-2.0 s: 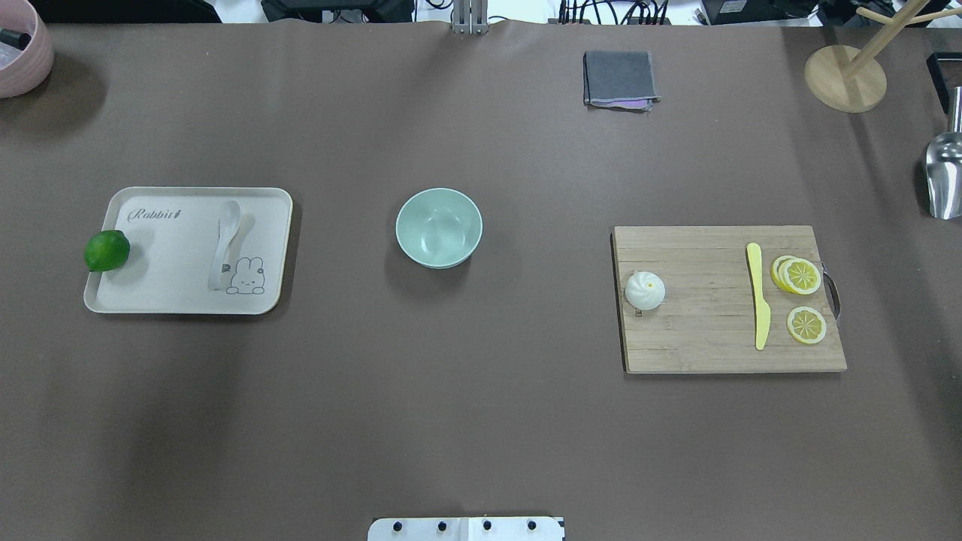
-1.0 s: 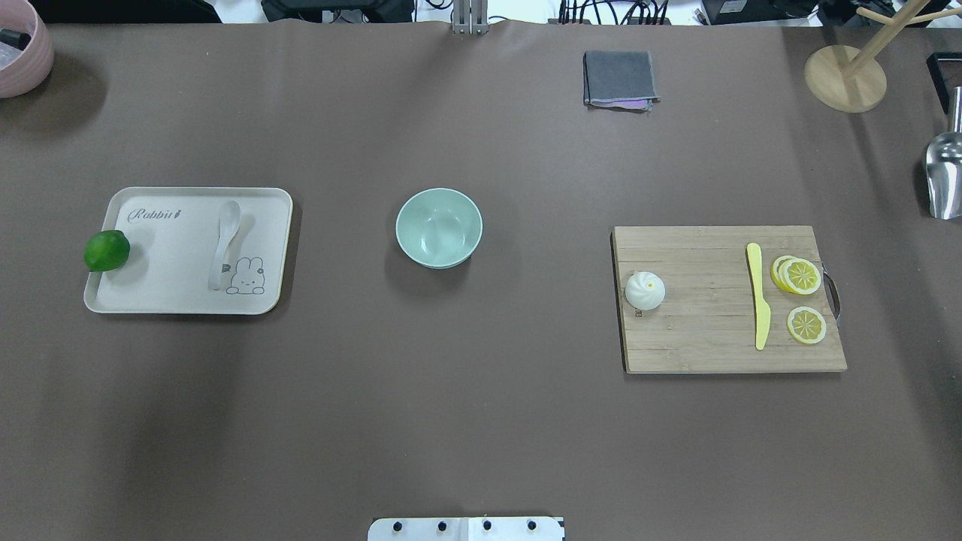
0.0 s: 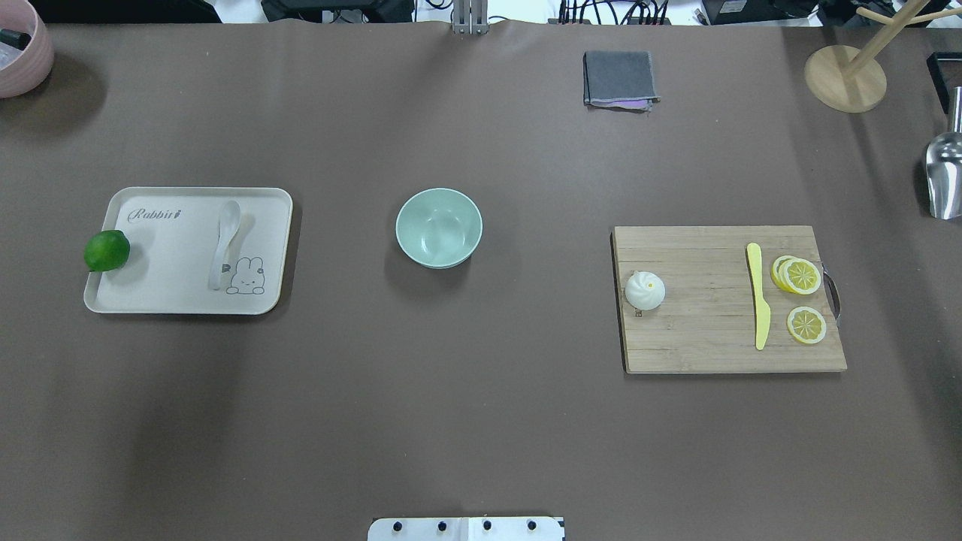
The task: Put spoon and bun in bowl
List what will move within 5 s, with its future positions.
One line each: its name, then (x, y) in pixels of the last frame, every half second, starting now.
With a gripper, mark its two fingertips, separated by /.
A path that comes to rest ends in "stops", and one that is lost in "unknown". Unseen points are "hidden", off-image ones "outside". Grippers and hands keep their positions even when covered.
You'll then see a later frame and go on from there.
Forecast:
robot's left gripper: outside outside outside outside (36, 144)/(93, 149) (128, 184)/(186, 183) (175, 216)/(231, 213) (194, 231)/(248, 229) (201, 241)/(252, 240) (213, 248)/(246, 247) (214, 250)/(242, 250)
robot's right gripper: outside outside outside outside (890, 183)/(937, 179) (842, 198)/(888, 194) (816, 202)/(863, 198) (789, 207)/(836, 202) (770, 207)/(818, 203) (764, 208)/(811, 204) (752, 208)/(800, 206)

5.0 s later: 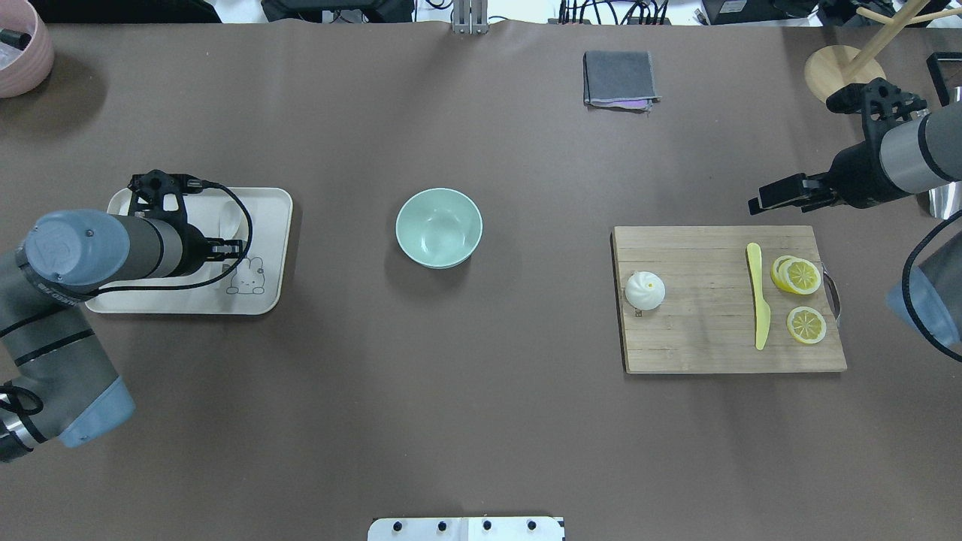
white spoon: (224, 243) (244, 233) (264, 222) (283, 212) (289, 210) (291, 211) (296, 210) (327, 207) (383, 217) (418, 231) (429, 240)
white steamed bun: (645, 290) (645, 290) (645, 290) (645, 290) (645, 290) (643, 290) (643, 277) (638, 258) (624, 249) (610, 244) (595, 242)
robot's left gripper: (214, 250)/(242, 250) (224, 250)/(233, 250) (250, 239)/(258, 239) (280, 222)/(289, 222) (286, 220)/(295, 219) (286, 221)/(295, 221) (289, 221)/(298, 221) (323, 214)/(332, 213) (385, 229)/(394, 228) (423, 241)/(432, 240) (422, 239)/(440, 236)
robot's right gripper: (752, 208)/(800, 206) (745, 209)/(793, 206) (720, 216)/(769, 213) (660, 260)/(710, 254) (621, 288)/(672, 278) (623, 295)/(661, 286) (637, 279)/(650, 276) (636, 256)/(645, 254) (622, 246)/(628, 245) (612, 245)/(619, 244) (606, 246)/(612, 245)

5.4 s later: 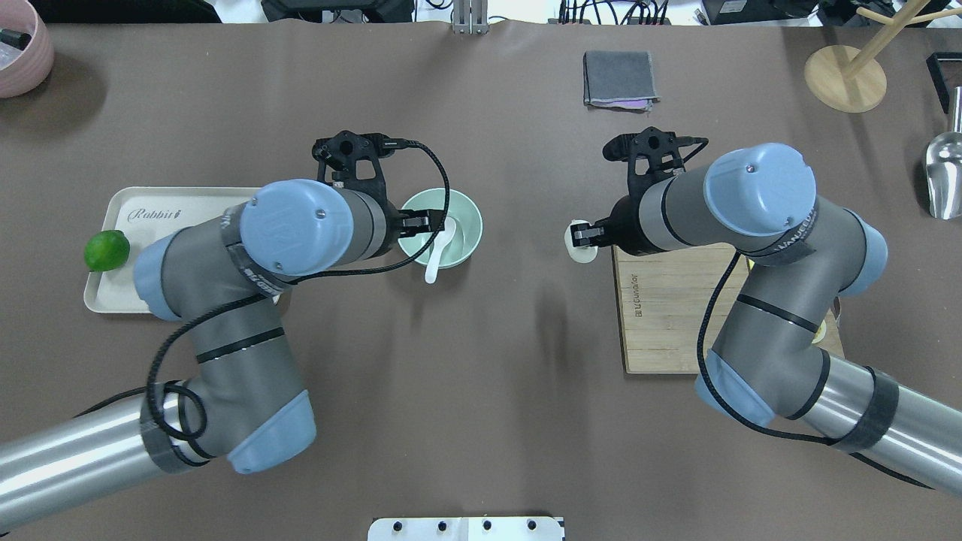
white steamed bun: (582, 240) (494, 229) (458, 221) (451, 228) stops
robot's left gripper: (366, 225)/(420, 221) (218, 181)/(280, 192) (193, 178)/(254, 190) (180, 186)/(241, 197) (179, 187)/(239, 198) (94, 159)/(157, 175) outside outside outside outside outside
robot's right gripper: (578, 240)/(585, 240) (491, 228)/(497, 227) (443, 211)/(450, 211) (418, 211)/(454, 207) (461, 201)/(515, 191) (600, 156)/(651, 141) (824, 144)/(875, 121) outside outside outside outside

